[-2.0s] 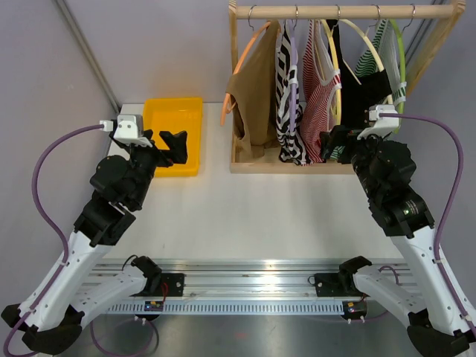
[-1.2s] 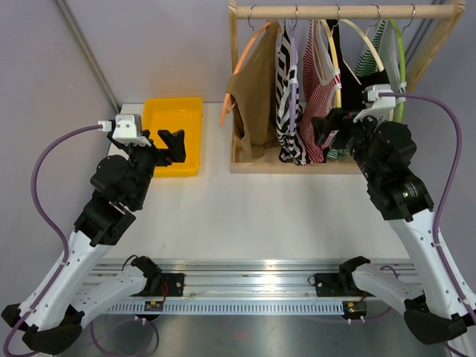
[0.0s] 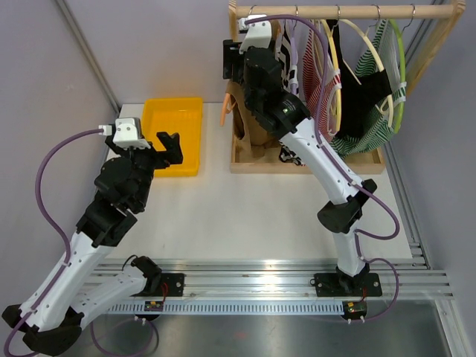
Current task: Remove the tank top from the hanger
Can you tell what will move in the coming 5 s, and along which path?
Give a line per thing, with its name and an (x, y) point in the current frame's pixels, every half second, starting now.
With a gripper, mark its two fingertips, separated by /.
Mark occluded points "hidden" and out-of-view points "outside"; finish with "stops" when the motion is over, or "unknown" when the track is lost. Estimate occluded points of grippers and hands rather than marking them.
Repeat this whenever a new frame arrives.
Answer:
brown tank top: (254, 97) (254, 97) (256, 98) (256, 97) (257, 94) (257, 104) (254, 122) (250, 140) (247, 164) (252, 191) (258, 211)
orange hanger: (247, 65) (247, 65) (251, 68) (253, 68) (256, 66) (260, 82) (258, 105) (254, 128) (253, 144) (263, 157) (268, 175)
robot's left gripper: (145, 136)/(177, 133) (145, 138)/(177, 135) (141, 139)/(173, 135) (142, 140)/(174, 136) (147, 139)/(179, 136) (150, 140)/(182, 137) (164, 144)/(194, 143) (178, 146)/(206, 148) (169, 146)/(198, 147) (181, 145)/(207, 150) (219, 139)/(238, 149)
robot's right gripper: (230, 55)/(254, 54) (236, 47)/(257, 46) (242, 51)/(250, 51) (249, 52)/(253, 51) (254, 49)/(258, 48) (260, 61)/(264, 61) (261, 108)/(264, 106) (264, 140)/(268, 138) (251, 140)/(255, 138) (264, 162)/(268, 160) (267, 175)/(270, 173)

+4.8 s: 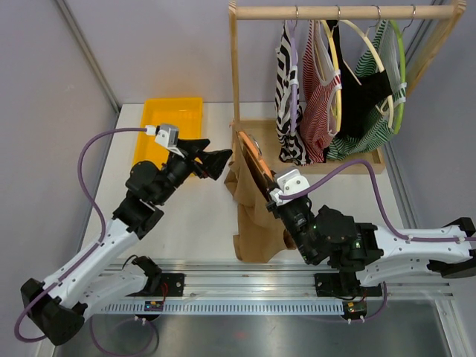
brown tank top: (257, 210) (260, 212) (260, 212) (258, 209) (257, 210) (257, 217) (258, 227) (260, 234) stops
orange hanger: (266, 175) (272, 177) (269, 178) (266, 179) (264, 174) (261, 165) (259, 165) (261, 159) (287, 133) (274, 106) (262, 86)
robot's left gripper: (210, 140)/(231, 149) (227, 139)/(244, 148) (242, 143)/(243, 143) (232, 138)/(232, 138) (229, 137)/(229, 137) (235, 152)/(235, 152) (254, 191)/(254, 191) (256, 217)/(256, 217) (239, 190)/(264, 199) (232, 181)/(258, 189) (218, 180)/(245, 187)
robot's right gripper: (266, 173)/(270, 171) (272, 175)/(275, 174) (270, 178)/(273, 176) (271, 183)/(275, 181) (273, 184)/(276, 182) (274, 183)/(277, 181) (265, 177)/(268, 175) (262, 170)/(266, 168) (295, 142)/(299, 142) (279, 108)/(283, 107) (262, 76)/(265, 75)

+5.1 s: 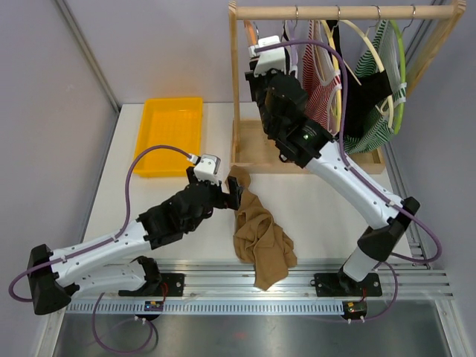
brown tank top: (262, 237) (262, 237) (262, 237) (262, 237) (262, 237) (262, 237) (262, 237) (262, 237) (262, 236) (255, 232) (232, 213)
orange hanger: (260, 82) (252, 59) (251, 63) (253, 65) (251, 65) (254, 68) (253, 70) (252, 71) (251, 71) (248, 71) (246, 71)
robot's left gripper: (216, 179)/(243, 186) (208, 181)/(235, 187) (204, 183)/(231, 189) (204, 184)/(231, 189) (204, 186)/(231, 192) (210, 193)/(236, 200) (229, 205)/(252, 216) (248, 221)/(269, 235) (250, 229)/(269, 241) (259, 233)/(261, 233) (228, 209)/(229, 209)
robot's right gripper: (259, 68)/(263, 67) (251, 43)/(255, 42) (245, 48)/(249, 48) (239, 56)/(269, 50) (234, 62)/(269, 50) (259, 122)/(294, 107) (297, 170)/(329, 162) (311, 169)/(344, 167) (315, 170)/(348, 169) (319, 170)/(352, 170) (312, 172)/(345, 171)

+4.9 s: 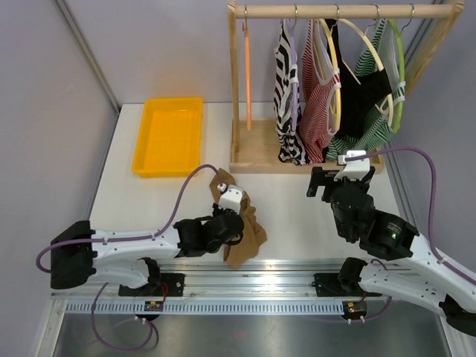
brown tank top: (239, 222) (211, 185) (186, 149) (181, 125) (176, 117) (175, 130) stops
robot's left gripper: (235, 215)/(236, 215) (200, 177)/(201, 177) (176, 134)/(177, 133) (166, 89)/(168, 89) (167, 99)/(168, 98) (144, 97)/(169, 92) (147, 113)/(171, 106) (182, 152)/(207, 148) (176, 163)/(202, 160) stops
robot's right gripper: (313, 171)/(346, 171) (312, 170)/(344, 170) (309, 171)/(340, 170) (306, 173)/(336, 172) (304, 175)/(334, 174) (304, 175)/(333, 174) (301, 175)/(330, 173) (303, 157)/(333, 153) (285, 97)/(321, 92) (281, 53)/(316, 47) (284, 44)/(306, 41)

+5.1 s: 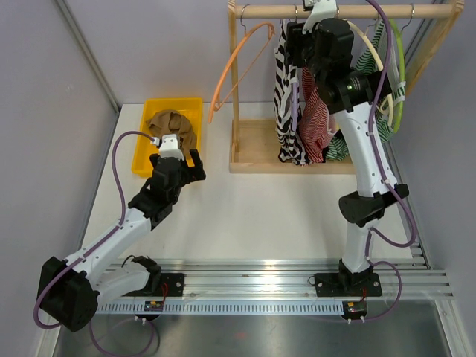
orange hanger: (239, 66) (241, 67) (247, 71) (254, 69) (255, 66) (251, 69) (249, 71) (243, 71) (240, 69) (237, 66) (237, 66)
black and white striped tank top: (291, 100) (292, 99) (291, 97) (294, 97) (292, 99) (286, 125) (286, 156) (283, 173) (276, 172) stops
lavender hanger: (293, 74) (298, 72) (300, 71) (306, 69) (308, 76) (306, 123) (313, 169) (298, 198) (282, 196) stops
robot's left gripper: (175, 165)/(201, 162) (176, 166)/(202, 163) (176, 166)/(202, 163) (174, 169)/(200, 166) (172, 173)/(198, 170) (172, 174)/(198, 172) (177, 176)/(203, 174) (190, 182)/(215, 182) (208, 174)/(231, 177) (217, 165)/(237, 168) (227, 163)/(244, 166)
robot's right gripper: (286, 45)/(305, 42) (288, 45)/(294, 44) (291, 44)/(293, 44) (293, 41)/(296, 40) (291, 48)/(294, 47) (294, 97)/(297, 96) (300, 143)/(303, 142) (279, 178)/(282, 177) (262, 183)/(264, 181) stops

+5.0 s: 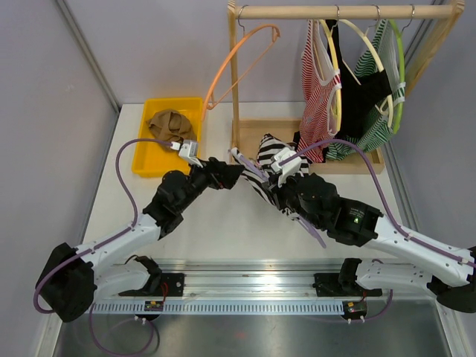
orange hanger: (237, 65) (237, 67) (239, 68) (240, 69) (241, 70) (242, 71) (244, 71) (246, 71) (248, 71) stops
black and white striped tank top: (275, 172) (275, 172) (276, 172) (274, 172) (271, 174) (268, 177) (264, 180) (254, 183) (250, 183) (255, 182) (258, 181)
lavender hanger: (280, 196) (280, 196) (281, 197) (282, 198) (281, 198) (281, 199) (280, 200) (271, 201) (271, 199) stops
robot's left gripper: (226, 163)/(244, 166) (233, 161)/(245, 162) (241, 159)/(242, 159) (231, 161)/(231, 161) (225, 164)/(225, 164) (228, 164)/(228, 164) (224, 190)/(224, 190) (202, 208)/(202, 208) (188, 183)/(188, 183) (199, 174)/(199, 174) (209, 169)/(209, 169)
robot's right gripper: (265, 182)/(267, 180) (265, 182)/(268, 180) (266, 183)/(268, 181) (269, 184)/(271, 182) (268, 185)/(270, 183) (268, 188)/(270, 186) (273, 187)/(275, 185) (265, 189)/(266, 187) stops

